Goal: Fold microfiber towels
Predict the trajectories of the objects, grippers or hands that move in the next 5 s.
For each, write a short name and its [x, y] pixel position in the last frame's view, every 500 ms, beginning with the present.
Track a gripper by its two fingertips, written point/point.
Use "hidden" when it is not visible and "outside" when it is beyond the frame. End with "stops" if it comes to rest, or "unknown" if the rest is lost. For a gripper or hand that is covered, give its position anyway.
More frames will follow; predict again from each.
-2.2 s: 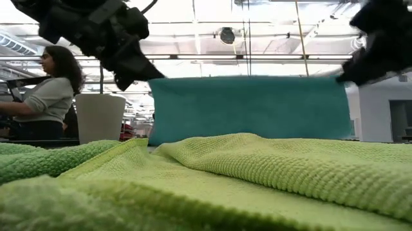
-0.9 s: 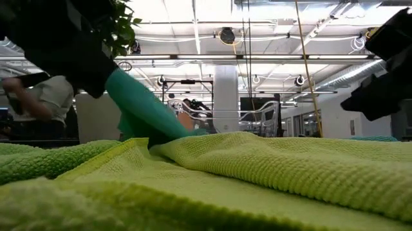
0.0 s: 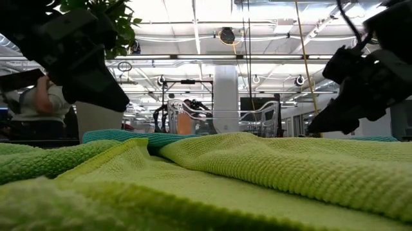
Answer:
teal microfiber towel: [235, 141] [235, 141] [235, 141] [235, 141] [235, 141] [235, 141] [235, 141] [235, 141] [237, 140] [244, 137] [257, 132]
left gripper: [124, 111]/[129, 101] [122, 112]/[127, 101] [121, 112]/[126, 102] [119, 113]/[123, 103] [116, 114]/[120, 104] [116, 114]/[119, 103] [116, 113]/[120, 102] [117, 113]/[121, 102] [117, 141]/[125, 134] [130, 142]/[137, 135] [139, 142]/[146, 135]
right gripper: [309, 132]/[308, 128] [301, 136]/[298, 133] [294, 141]/[289, 137] [294, 144]/[288, 140] [298, 146]/[292, 141] [300, 146]/[294, 141] [300, 146]/[294, 141] [298, 145]/[294, 141] [289, 138]/[287, 136] [291, 125]/[289, 122] [298, 106]/[296, 102]

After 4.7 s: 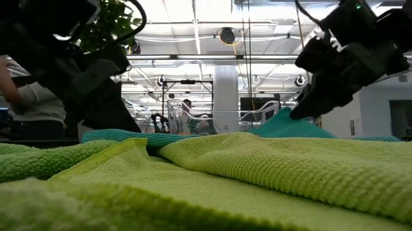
teal microfiber towel: [248, 135] [266, 129] [268, 129] [270, 130] [273, 127] [278, 122] [278, 120] [279, 120] [283, 120] [274, 114] [261, 104]
left gripper: [136, 142]/[143, 135] [141, 142]/[148, 135] [143, 144]/[154, 137] [149, 144]/[161, 137] [148, 144]/[157, 138] [144, 143]/[152, 137] [148, 143]/[157, 136] [151, 143]/[158, 137] [157, 141]/[160, 138] [170, 110]/[172, 106] [174, 82]/[176, 78]
right gripper: [292, 118]/[290, 115] [304, 96]/[302, 91] [308, 99]/[306, 94] [310, 100]/[308, 95] [313, 94]/[311, 89] [317, 83]/[315, 78] [324, 76]/[322, 72] [324, 74]/[323, 70] [324, 74]/[323, 69] [320, 59]/[318, 55] [312, 46]/[310, 42]

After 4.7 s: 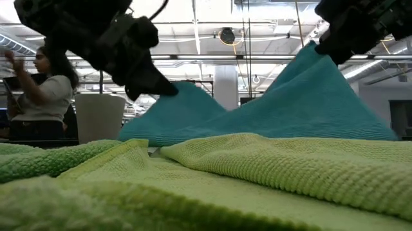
teal microfiber towel: [269, 112] [258, 99] [246, 87] [234, 83] [222, 106] [228, 117] [236, 124] [214, 129] [183, 134] [171, 136] [171, 136]
left gripper: [176, 94]/[178, 90] [173, 76]/[175, 72] [169, 57]/[172, 53] [162, 51]/[164, 48] [135, 95]/[138, 92] [114, 122]/[117, 118] [105, 131]/[108, 126] [89, 121]/[104, 119] [71, 108]/[100, 109] [98, 110]/[131, 114] [138, 128]/[154, 129]
right gripper: [317, 52]/[315, 48] [310, 43]/[308, 39] [302, 34]/[300, 31] [300, 35]/[298, 31] [325, 72]/[323, 68] [371, 95]/[369, 91] [394, 119]/[390, 114] [379, 112]/[370, 111] [357, 98]/[340, 101] [317, 97]/[302, 99] [296, 117]/[282, 116]

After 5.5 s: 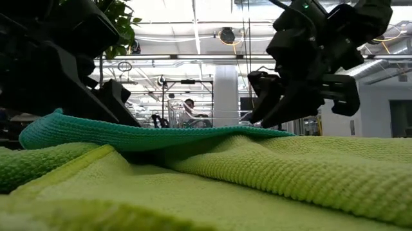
teal microfiber towel: [171, 136] [171, 136] [171, 137] [171, 141] [171, 141] [171, 141] [171, 140] [175, 138] [192, 131] [209, 123] [210, 130]
left gripper: [124, 130]/[144, 130] [114, 130]/[137, 131] [104, 132]/[130, 133] [91, 141]/[126, 141] stops
right gripper: [263, 128]/[250, 123] [249, 133]/[234, 127] [238, 138]/[222, 131] [240, 137]/[228, 132] [256, 132]/[244, 127] [262, 133]/[248, 128] [258, 138]/[245, 133] [260, 132]/[256, 128] [289, 108]/[286, 103] [319, 84]/[317, 77] [362, 110]/[361, 103]

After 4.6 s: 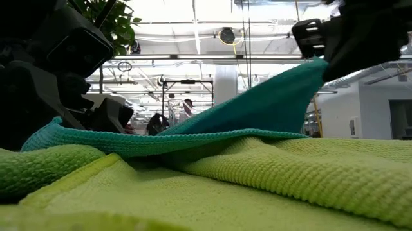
teal microfiber towel: [212, 122] [210, 132] [202, 136] [196, 137] [196, 137] [194, 137] [192, 138] [188, 136] [165, 117] [172, 117] [187, 138]
left gripper: [94, 139]/[127, 139] [92, 139]/[127, 139] [79, 125]/[121, 130] [78, 83]/[110, 103] [66, 92]/[108, 110] [51, 123]/[102, 128] [74, 139]/[113, 132] [102, 133]/[117, 124] [97, 83]/[103, 75] [47, 83]/[62, 78] [19, 86]/[67, 97]
right gripper: [324, 80]/[323, 72] [372, 118]/[370, 110] [397, 138]/[393, 133] [395, 143]/[390, 138] [391, 144]/[387, 138] [388, 143]/[384, 138] [387, 142]/[382, 137] [386, 142]/[382, 137] stops

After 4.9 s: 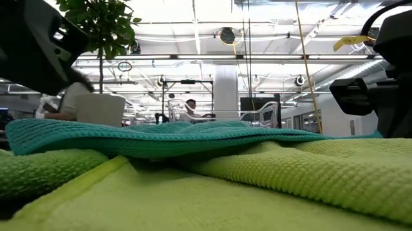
teal microfiber towel: [187, 138] [187, 138] [187, 138] [191, 139] [193, 142] [192, 143] [193, 144] [194, 144] [193, 145] [191, 145] [189, 146]
left gripper: [6, 80]/[59, 94] [68, 108]/[97, 111] [124, 131]/[133, 126] [146, 138]/[153, 134] [141, 145]/[148, 142] [142, 146]/[149, 143] [143, 147]/[150, 143] [144, 147]/[151, 143] stops
right gripper: [388, 144]/[382, 139] [390, 142]/[364, 136] [393, 134]/[349, 128] [398, 111]/[355, 110] [406, 134]/[376, 133] [394, 145]/[384, 140] outside outside outside outside [324, 141]/[317, 138]

